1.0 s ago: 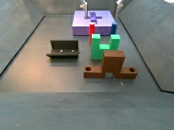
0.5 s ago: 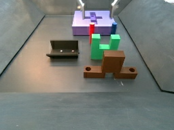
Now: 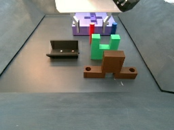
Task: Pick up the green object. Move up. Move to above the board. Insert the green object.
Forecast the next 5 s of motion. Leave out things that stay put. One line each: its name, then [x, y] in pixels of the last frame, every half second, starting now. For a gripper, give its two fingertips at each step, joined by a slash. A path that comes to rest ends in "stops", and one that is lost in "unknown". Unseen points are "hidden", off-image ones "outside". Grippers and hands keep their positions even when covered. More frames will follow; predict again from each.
gripper: [79, 31]/[101, 32] [80, 35]/[102, 35] [81, 41]/[102, 41] [87, 42]/[97, 42] [87, 42]/[97, 42] [87, 41]/[96, 41] [88, 40]/[97, 40] [88, 24]/[98, 23] outside outside outside

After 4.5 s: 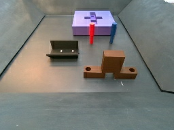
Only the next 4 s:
green U-shaped block: hidden hidden hidden hidden hidden [91, 1] [91, 4] [92, 6] [92, 8]
gripper: outside outside outside outside outside outside outside outside/[88, 0] [82, 3]/[88, 4]

